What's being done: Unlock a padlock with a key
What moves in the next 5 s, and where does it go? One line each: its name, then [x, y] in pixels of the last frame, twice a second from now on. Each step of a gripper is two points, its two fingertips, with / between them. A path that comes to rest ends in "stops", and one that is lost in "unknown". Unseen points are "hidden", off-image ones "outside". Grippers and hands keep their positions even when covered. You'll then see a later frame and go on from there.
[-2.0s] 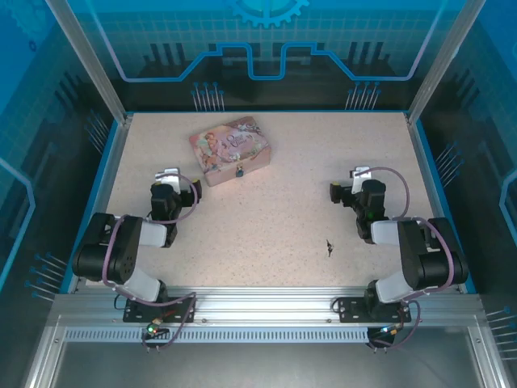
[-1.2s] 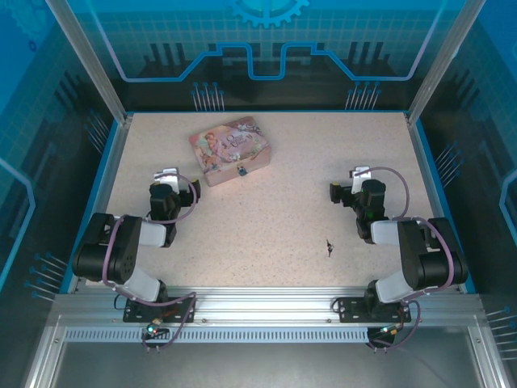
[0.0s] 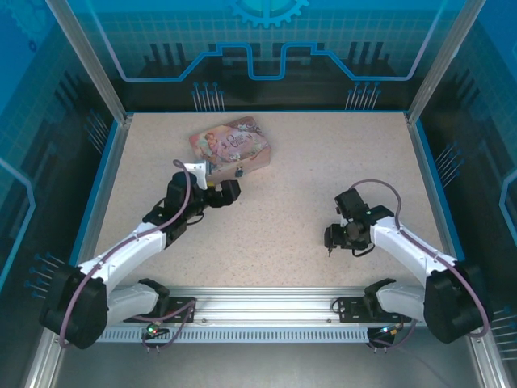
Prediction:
small keys on a ring: [330, 247] [330, 247] [329, 247] [329, 247] [328, 247] hidden [316, 244] stops
robot's left gripper: [211, 181]/[236, 181] [214, 179]/[238, 179] [214, 180]/[238, 180] [214, 180]/[238, 180] [214, 181]/[238, 181] [224, 178]/[247, 179] [227, 181]/[250, 182] stops
robot's right gripper: [332, 241]/[349, 243] [331, 244]/[340, 245] [331, 244]/[337, 245] [331, 245]/[336, 245] [330, 243]/[330, 243] [318, 228]/[318, 228] [318, 240]/[325, 242] [318, 241]/[327, 242] [313, 238]/[321, 238] stops

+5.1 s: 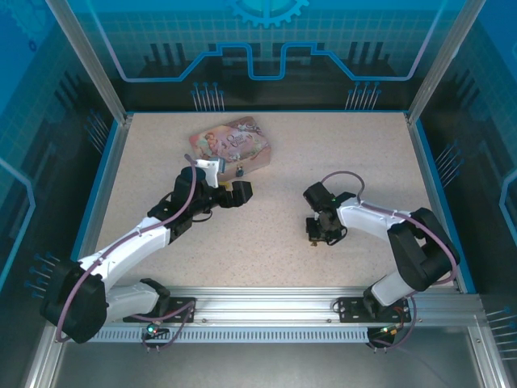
small keys on a ring: [313, 242] [307, 240] [299, 234] [298, 235] [297, 237] [296, 239] [294, 237] [291, 228] [287, 202] [283, 191] [282, 193]
robot's left gripper: [227, 181]/[250, 183] [226, 183]/[249, 185] [226, 183]/[249, 185] [225, 183]/[248, 185] [225, 183]/[248, 186] [224, 183]/[248, 186] [225, 183]/[248, 186] [239, 184]/[257, 189] [273, 194]/[281, 202] [280, 189]/[285, 196] [282, 192]/[283, 193]
robot's right gripper: [316, 237]/[320, 238] [302, 230]/[305, 230] [297, 228]/[304, 227] [294, 231]/[302, 229] [296, 234]/[303, 232] [296, 235]/[298, 235] [293, 230]/[293, 230] [294, 223]/[294, 223] [289, 187]/[289, 187] [286, 185]/[286, 185] [285, 185]/[285, 185]

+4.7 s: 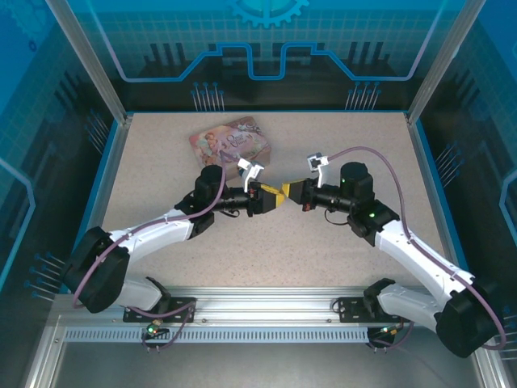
robot's left gripper: [281, 190]/[284, 194] [282, 192]/[283, 192] [280, 190]/[280, 190] [279, 191]/[279, 191] [278, 191]/[278, 192] [278, 192]/[278, 192] [277, 193]/[277, 193] [275, 190]/[281, 197] [258, 170]/[266, 176] [271, 172]/[274, 175] [275, 174]/[277, 176]
robot's right gripper: [286, 184]/[286, 184] [284, 186]/[284, 186] [299, 182]/[304, 184] [289, 186]/[294, 198] [282, 189]/[286, 203] [279, 188]/[281, 199] [282, 192]/[282, 192] [286, 191]/[286, 191] [292, 191]/[292, 191] [285, 186]/[285, 186] [284, 182]/[284, 182]

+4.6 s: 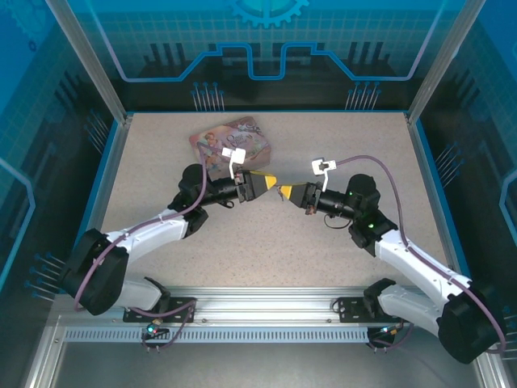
small keys on a ring: [279, 191] [278, 190] [277, 190] [275, 191] [272, 196] [271, 197] [271, 197] [272, 197] [273, 197] [276, 201] [283, 204]
robot's left gripper: [272, 172]/[276, 176] [275, 174]/[277, 176] [276, 175]/[276, 175] [272, 182]/[272, 182] [268, 189]/[268, 189] [269, 190]/[269, 190] [270, 189]/[270, 190] [270, 189]/[270, 189] [271, 188]/[271, 188] [264, 177]/[272, 189] [213, 145]/[238, 150]
robot's right gripper: [284, 186]/[284, 186] [284, 181]/[284, 181] [283, 182]/[283, 182] [293, 190]/[301, 187] [277, 191]/[281, 186] [274, 195]/[276, 191] [273, 195]/[275, 193] [274, 195]/[275, 193] [274, 195]/[274, 195] [279, 199]/[279, 199] [288, 206]/[288, 206]

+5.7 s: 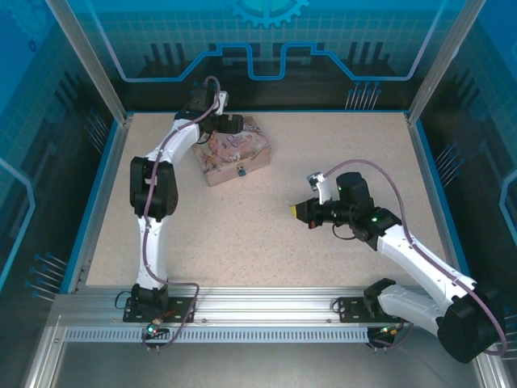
small keys on a ring: [291, 206] [294, 206] [294, 206] [295, 207] [296, 209] [300, 210] [304, 211] [307, 210] [305, 208] [297, 198] [306, 191]
pink illustrated tin box: [230, 151] [232, 152] [242, 160] [250, 186] [253, 188] [260, 193] [261, 196] [263, 200] stops
small blue padlock: [241, 171] [241, 172] [249, 182] [255, 212] [258, 214] [260, 219] [259, 223] [257, 228] [257, 228] [257, 228] hidden
robot's left gripper: [213, 118]/[237, 122] [220, 120]/[241, 124] [234, 128]/[251, 136] [244, 153]/[261, 161] [254, 154]/[271, 162] [275, 157]/[292, 168] [286, 164]/[299, 175] [286, 165]/[300, 178] [238, 189]/[260, 204] [237, 223]/[257, 234] [243, 230]/[262, 241]
robot's right gripper: [294, 207]/[294, 207] [298, 207]/[298, 207] [298, 207]/[298, 207] [299, 208]/[299, 208] [300, 211]/[300, 211] [303, 213]/[303, 213] [309, 213]/[309, 213] [311, 214]/[311, 214] [308, 210]/[308, 210] [299, 200]/[299, 200] [311, 191]/[311, 191]

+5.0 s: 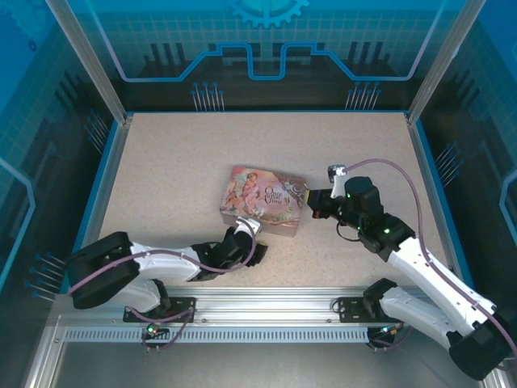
small keys on a ring: [306, 191] [311, 197] [316, 203] [320, 211] [322, 221] [322, 226] [323, 226] [324, 227] [324, 228] [321, 232] [313, 234]
pink illustrated tin box: [263, 200] [264, 200] [265, 199] [268, 197] [272, 195] [271, 193] [271, 189] [273, 184] stops
robot's left gripper: [243, 229]/[261, 241] [247, 228]/[264, 237] [253, 225]/[266, 231] [260, 221]/[267, 225] [269, 217]/[272, 218] [261, 218]/[273, 224] [254, 209]/[268, 215] [258, 206]/[269, 212] [262, 206]/[267, 209] [264, 207]/[269, 209] [267, 210]/[270, 211]
robot's right gripper: [310, 191]/[310, 191] [319, 198]/[319, 198] [320, 206]/[320, 206] [324, 212]/[324, 212] [325, 226]/[325, 226] [326, 229]/[326, 229] [326, 229]/[326, 229] [327, 229]/[327, 229] [327, 231]/[327, 231] [323, 234]/[323, 234] [317, 236]/[317, 236]

